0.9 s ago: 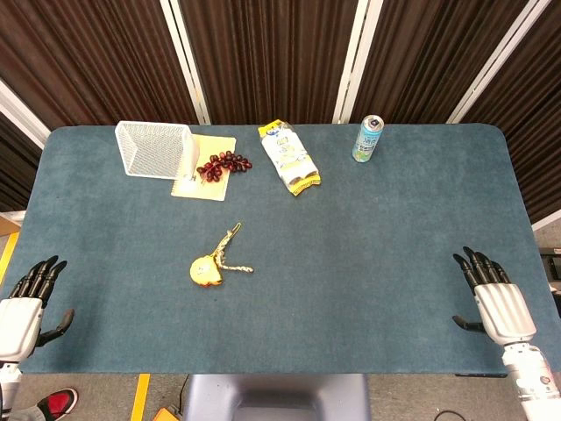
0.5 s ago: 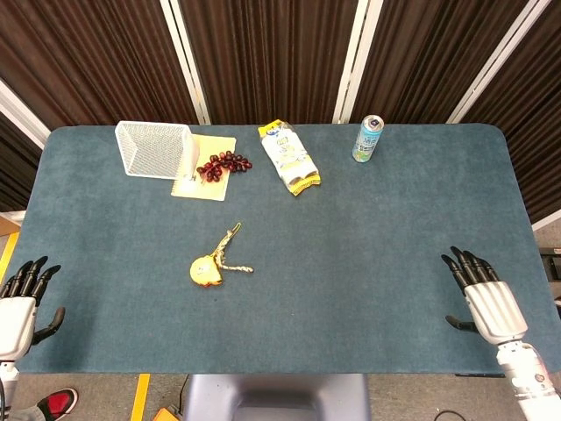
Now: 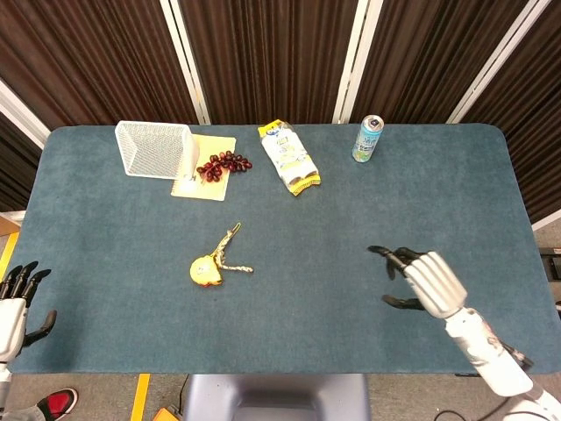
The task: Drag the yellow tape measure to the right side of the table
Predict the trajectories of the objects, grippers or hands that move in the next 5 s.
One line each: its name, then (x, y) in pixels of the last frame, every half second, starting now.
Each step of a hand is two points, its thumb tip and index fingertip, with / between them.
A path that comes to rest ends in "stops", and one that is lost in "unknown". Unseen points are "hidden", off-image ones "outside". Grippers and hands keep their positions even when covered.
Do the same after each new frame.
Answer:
yellow tape measure with cord: (206, 271) (206, 271) (206, 271) (206, 271) (206, 271) (206, 271) (206, 271) (206, 271) (206, 271) (215, 269) (262, 258)
left robot hand: (54, 311)/(50, 271) (51, 313)/(46, 273) (49, 311)/(45, 273) (51, 312)/(47, 274) (48, 311)/(44, 273) (49, 311)/(45, 273) (50, 311)/(46, 273) (52, 311)/(48, 273) (53, 312)/(51, 273) (60, 313)/(59, 274) (67, 315)/(67, 276)
right robot hand: (384, 298)/(369, 248) (335, 298)/(309, 256) (290, 301)/(261, 263) (267, 291)/(243, 255) (256, 287)/(238, 259) (248, 280)/(236, 259) (241, 275)/(237, 266) (246, 270)/(243, 262) (264, 259)/(260, 252) (308, 241)/(306, 233) (368, 230)/(366, 223)

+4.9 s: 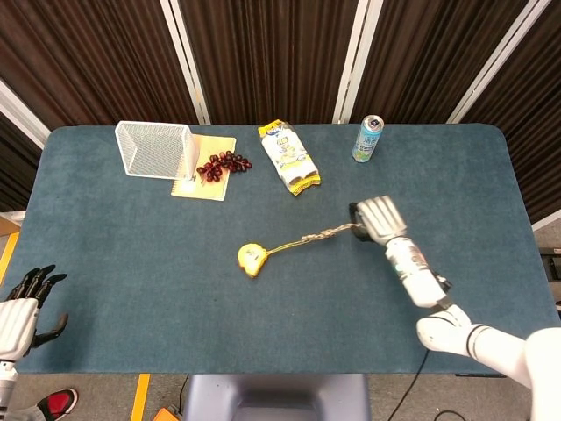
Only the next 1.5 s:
yellow tape measure with cord: (252, 260) (302, 252) (362, 249) (410, 246)
left robot hand: (66, 314)/(66, 275) (71, 317)/(72, 278) (75, 318)/(77, 280) (78, 319)/(81, 281)
right robot hand: (356, 231)/(354, 224) (415, 226)/(414, 218) (482, 228)/(482, 221) (536, 230)/(536, 223)

